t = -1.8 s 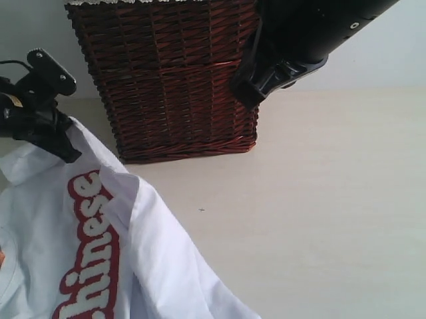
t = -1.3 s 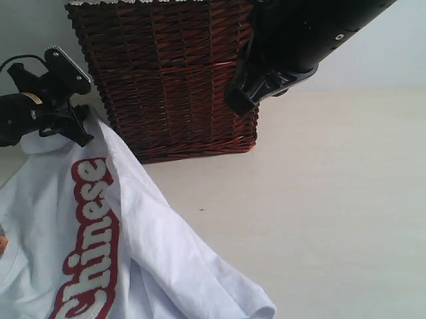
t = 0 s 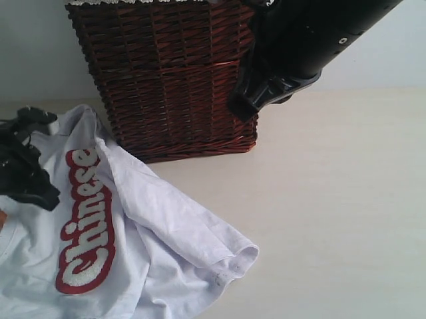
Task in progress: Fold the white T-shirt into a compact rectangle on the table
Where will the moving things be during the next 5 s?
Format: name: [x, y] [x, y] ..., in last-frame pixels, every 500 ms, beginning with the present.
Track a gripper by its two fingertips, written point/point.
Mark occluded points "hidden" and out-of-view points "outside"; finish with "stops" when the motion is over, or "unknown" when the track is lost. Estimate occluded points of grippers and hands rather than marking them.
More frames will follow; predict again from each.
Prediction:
white T-shirt with red lettering: [99, 233] [90, 237] [83, 243] [83, 243] [83, 243] [83, 243] [82, 243] [79, 240] stops
robot's left gripper: [73, 201]/[74, 201] [6, 273]/[6, 273] outside/[5, 161] [32, 155]/[44, 157] [43, 130]/[48, 131] [13, 95]/[18, 96] [18, 160]/[18, 160] [21, 144]/[21, 144] [41, 131]/[42, 131] [38, 102]/[39, 102] [29, 148]/[29, 148]
robot's right gripper: [233, 106]/[234, 106] [236, 113]/[236, 113] [236, 115]/[236, 115] [224, 94]/[224, 94] [219, 81]/[219, 80] [222, 80]/[222, 80] [223, 82]/[223, 82] [220, 94]/[221, 93] [219, 103]/[219, 103] [219, 104]/[219, 103] [231, 67]/[231, 67]

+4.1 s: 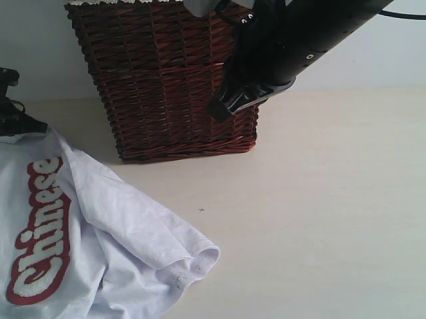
robot's left gripper: [36, 124]/[36, 124] [37, 104]/[37, 104] [31, 149]/[31, 149] [27, 124]/[28, 124] [20, 106]/[29, 107] [45, 127]/[64, 132] [34, 123]/[56, 129] [68, 96]/[70, 98] [58, 75]/[80, 91] [49, 116]/[50, 116] [72, 126]/[72, 126]
robot's right gripper: [219, 103]/[219, 103] [219, 103]/[219, 103] [231, 68]/[231, 68] [230, 71]/[230, 71] [230, 71]/[230, 71] [231, 74]/[231, 74] stops

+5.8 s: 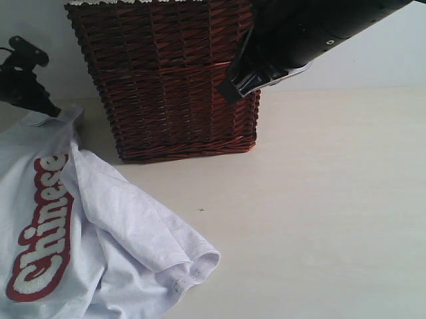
white T-shirt with red lettering: [79, 234] [79, 234] [79, 234] [79, 234] [83, 234] [90, 235] [97, 235] [113, 240] [116, 241] stops
robot's left gripper: [61, 95]/[61, 95] [58, 84]/[58, 84] [67, 129]/[67, 129] [90, 137]/[90, 137] [50, 126]/[50, 126] outside outside [3, 96]/[3, 96] [47, 81]/[47, 81] [102, 128]/[102, 129] [115, 137]/[115, 137]
robot's right gripper: [232, 78]/[232, 77] [232, 80]/[232, 79] [232, 84]/[232, 84] [232, 84]/[232, 84] [231, 86]/[231, 86] [126, 240]/[127, 240] [186, 301]/[186, 301] [228, 301]/[228, 301] [216, 282]/[216, 282] [213, 277]/[213, 277] [211, 274]/[212, 274]

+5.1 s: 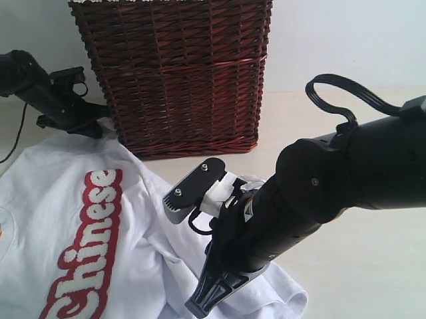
white T-shirt with red lettering: [117, 239] [117, 238] [117, 238] [117, 242] [117, 252] [122, 263] [123, 262] [123, 261] [123, 261] [122, 263] [121, 266]
robot's left gripper: [116, 134]/[116, 134] [115, 112]/[115, 112] [105, 105]/[106, 105] outside/[0, 79] outside [130, 170]/[130, 170] [125, 167]/[125, 167] [129, 137]/[129, 137] [92, 110]/[93, 110] outside outside
robot's right gripper: [211, 274]/[212, 274] [212, 277]/[213, 277] [210, 287]/[211, 286] [111, 293]/[111, 293] outside outside outside outside outside outside outside

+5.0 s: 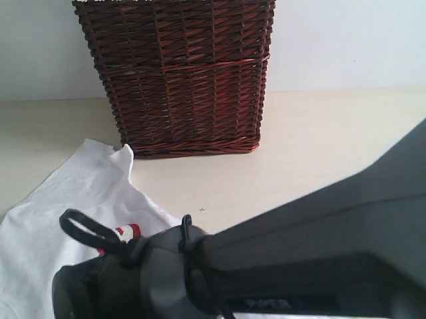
white T-shirt with red lettering: [121, 266] [118, 267] [120, 265] [118, 258] [112, 238] [111, 237] [153, 233] [158, 226] [143, 225] [137, 226] [122, 224]
robot's left gripper: outside outside [58, 211]/[59, 211] [51, 201]/[52, 201] [45, 153]/[45, 153] [33, 69]/[33, 69] [35, 102]/[36, 102] [39, 104]/[39, 104] [54, 108]/[54, 108] [30, 250]/[31, 250] [12, 159]/[12, 159]
robot's right gripper: outside outside [105, 303]/[105, 303] [150, 265]/[150, 265] [165, 261]/[166, 261] [230, 278]/[247, 259] [269, 199]/[271, 197] [295, 91]/[302, 82] [316, 126]/[338, 106] [286, 165]/[294, 159] [254, 257]/[265, 245]

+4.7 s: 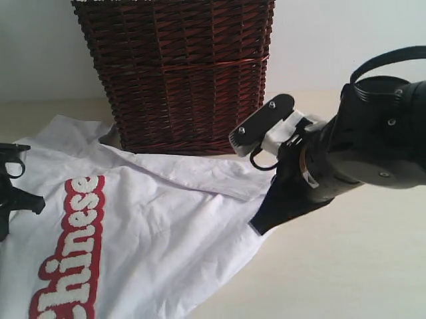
white T-shirt with red lettering: [124, 225] [121, 224] [121, 224] [121, 224] [122, 223] [127, 222] [132, 221] [138, 221] [137, 222] [137, 221] [127, 219]
robot's left gripper: [20, 235]/[20, 235] [61, 138]/[61, 138] [127, 148]/[128, 148] [159, 151]/[160, 151] [160, 151]/[160, 151] [164, 149]/[164, 149] [165, 149]/[165, 149] [194, 163]/[194, 163] [227, 205]/[227, 205] [207, 273]/[214, 287] [177, 250]/[180, 252]
robot's right gripper: [281, 197]/[289, 190] [239, 294]/[253, 274] [226, 254]/[244, 236] [259, 243]/[281, 230] [283, 194]/[307, 186] [289, 176]/[308, 164] [295, 171]/[295, 170] [297, 131]/[298, 130] [294, 147]/[295, 147] [281, 127]/[289, 123] [334, 205]/[363, 189]

